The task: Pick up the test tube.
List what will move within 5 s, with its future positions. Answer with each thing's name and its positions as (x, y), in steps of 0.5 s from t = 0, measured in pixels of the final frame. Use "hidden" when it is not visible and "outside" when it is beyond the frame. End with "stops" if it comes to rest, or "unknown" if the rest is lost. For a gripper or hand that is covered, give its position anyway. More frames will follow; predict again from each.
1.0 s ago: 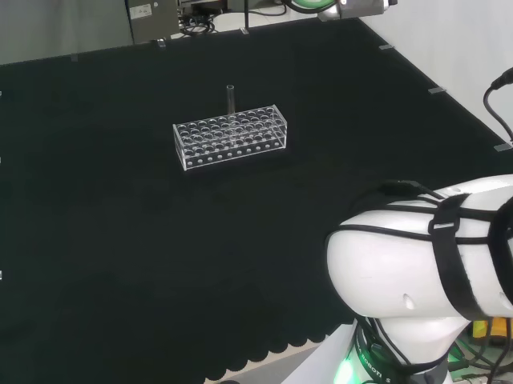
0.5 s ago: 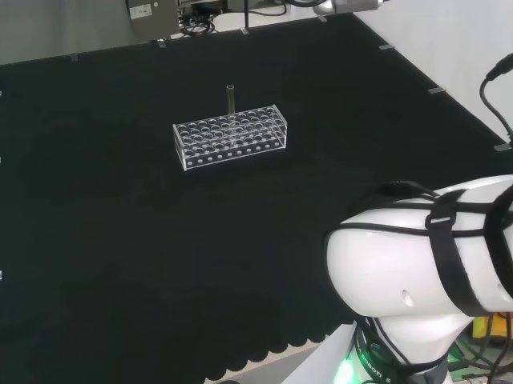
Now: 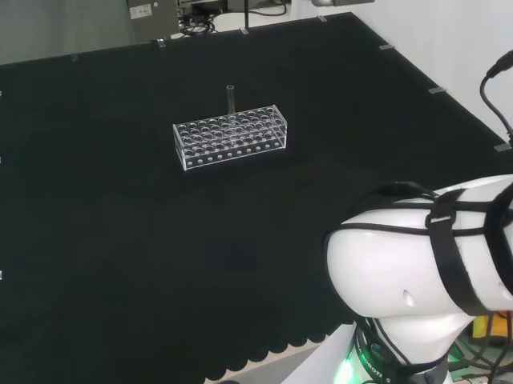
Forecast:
robot's hand: outside outside outside (233, 10) (230, 34) (230, 63) (237, 86) (235, 95) (238, 101) (238, 104) (234, 106)

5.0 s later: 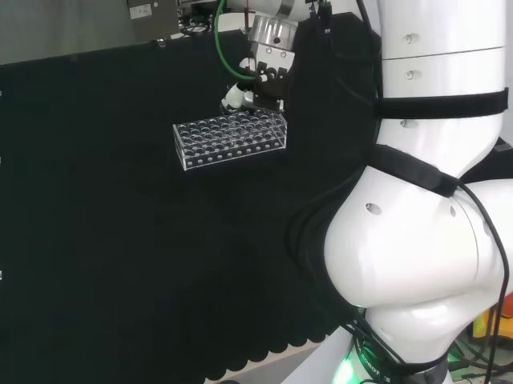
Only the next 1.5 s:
robot's hand: (234, 106) (228, 105) (228, 103) (223, 87)

